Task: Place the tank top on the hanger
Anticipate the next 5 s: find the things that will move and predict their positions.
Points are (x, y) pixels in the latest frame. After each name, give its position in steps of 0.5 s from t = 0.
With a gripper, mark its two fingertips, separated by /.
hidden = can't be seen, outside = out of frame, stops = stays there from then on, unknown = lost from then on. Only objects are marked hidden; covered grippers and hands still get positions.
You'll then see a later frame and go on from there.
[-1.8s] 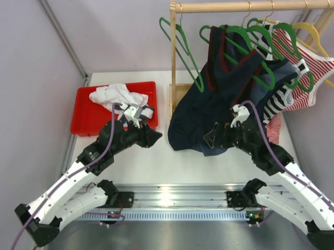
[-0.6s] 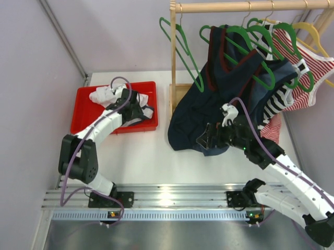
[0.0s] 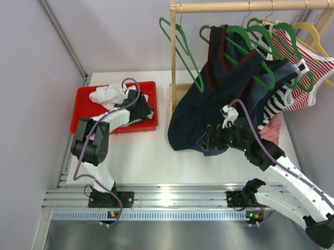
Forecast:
white tank top with navy trim: (123, 102) (123, 102) (129, 100) (140, 96) (146, 100) (150, 106) (157, 117) (162, 125) (163, 127) (163, 125) (160, 118)
robot's left gripper: (139, 116)/(148, 112) (142, 108)/(142, 108) (133, 84)/(133, 84) (125, 52)/(125, 52) (135, 54)/(135, 54) (152, 66)/(152, 66) (165, 102)/(165, 102) (170, 122)/(170, 122) (172, 125)/(172, 125) (167, 121)/(171, 126) (152, 121)/(160, 124)
robot's right gripper: (197, 142)/(212, 138) (197, 141)/(212, 137) (195, 137)/(210, 133) (194, 131)/(209, 127) (170, 142)/(186, 135) (153, 131)/(173, 128) (171, 131)/(190, 120) (175, 132)/(187, 117) (168, 136)/(176, 122) (172, 125)/(172, 124) (177, 94)/(177, 93)

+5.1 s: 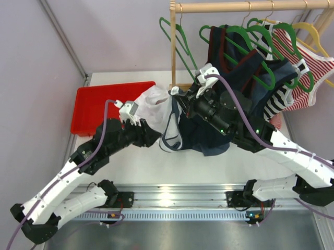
white tank top with navy trim: (159, 115) (156, 116) (156, 115) (157, 102) (172, 89) (173, 82) (178, 80) (179, 98) (183, 134) (185, 144) (186, 144)
robot's left gripper: (151, 131)/(161, 134) (157, 141)/(166, 145) (159, 136)/(159, 136) (139, 89)/(139, 89) (117, 50)/(117, 50) (118, 38)/(118, 38) (116, 30)/(116, 30) (136, 64)/(136, 64) (154, 136)/(154, 136) (163, 147)/(163, 147) (161, 144)/(168, 145)
robot's right gripper: (175, 94)/(176, 93) (173, 95)/(174, 94) (173, 96)/(174, 96) (187, 85)/(188, 84) (227, 49)/(228, 48) (228, 36)/(230, 35) (242, 31)/(244, 30) (221, 62)/(222, 62) (198, 144)/(198, 143) (204, 150)/(205, 150) (204, 153)/(208, 152)

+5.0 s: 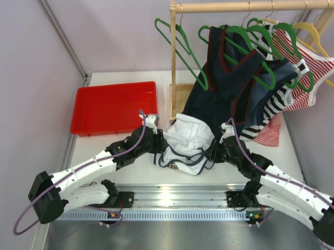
green plastic hanger: (182, 51) (183, 51) (183, 51) (182, 51) (183, 51) (182, 51) (182, 51) (183, 50) (184, 47) (187, 45) (192, 46)
robot's left gripper: (161, 144)/(168, 144) (157, 137)/(165, 138) (156, 132)/(164, 133) (156, 130)/(164, 131) (155, 131)/(163, 132) stops
robot's right gripper: (204, 153)/(209, 153) (202, 150)/(215, 149) (206, 123)/(220, 118) (194, 69)/(211, 61) (184, 66)/(196, 59) (184, 62)/(195, 55) (181, 58)/(192, 52) (188, 54)/(189, 54) (190, 51)/(191, 50) (194, 49)/(195, 49) (199, 51)/(199, 50)

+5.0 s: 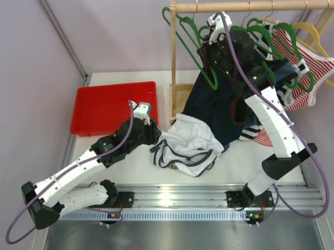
green plastic hanger: (192, 45) (202, 67) (204, 118) (206, 127) (209, 135) (213, 144) (215, 153) (210, 156) (204, 157) (196, 153) (188, 153)
robot's left gripper: (153, 131)/(160, 132) (155, 136)/(161, 137) (157, 158)/(162, 159) (156, 159)/(162, 160) (158, 158)/(162, 159) (159, 157)/(159, 157) (158, 149)/(158, 149) (160, 143)/(160, 143) (158, 142)/(158, 142) (158, 141)/(158, 141) (159, 139)/(159, 139)
robot's right gripper: (198, 50)/(199, 50) (210, 73)/(211, 73) (215, 123)/(216, 123) (217, 131)/(217, 131) (220, 139)/(220, 139) (225, 145)/(225, 144) (226, 156)/(227, 156) (221, 163)/(222, 162) (214, 160)/(214, 160) (207, 157)/(207, 156) (197, 157)/(197, 157)

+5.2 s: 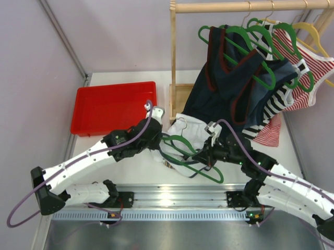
green plastic hanger: (184, 153) (181, 151) (178, 150) (178, 150) (178, 150) stops
robot's left gripper: (159, 139)/(159, 139) (159, 139)/(159, 139) (163, 136)/(168, 138) (173, 130)/(180, 134) (179, 131)/(181, 132) (179, 134)/(179, 134) (178, 134)/(178, 134) (178, 134)/(178, 134) (177, 132)/(177, 132) stops
robot's right gripper: (192, 157)/(193, 156) (187, 155)/(188, 154) (186, 154)/(186, 154) (186, 155)/(186, 154) (186, 155)/(186, 155) (186, 155)/(191, 151) (204, 150)/(210, 150) (205, 158)/(214, 157) (211, 161)/(212, 161) (210, 161)/(215, 161) (206, 159)/(213, 159)

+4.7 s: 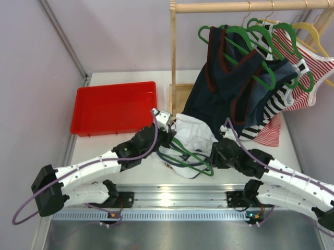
green plastic hanger: (175, 149) (175, 149) (175, 149) (174, 148) (172, 146) (171, 146) (170, 147) (172, 146) (174, 143) (176, 140) (177, 142)
robot's left gripper: (175, 132)/(175, 132) (176, 132)/(176, 132) (176, 132)/(176, 132) (173, 130)/(173, 130) (169, 126)/(169, 126) (168, 128)/(168, 128) (169, 128)/(169, 128) (171, 126)/(171, 126) (174, 123)/(174, 123) (176, 118)/(176, 118) (178, 120)/(178, 120)
robot's right gripper: (208, 160)/(215, 161) (206, 158)/(211, 158) (207, 160)/(213, 160) (212, 163)/(213, 163) (213, 163)/(214, 163) (214, 161)/(214, 161) (209, 151)/(209, 151) (199, 143)/(200, 143) (193, 134)/(194, 134) (191, 133)/(201, 130) (193, 147)/(204, 138)

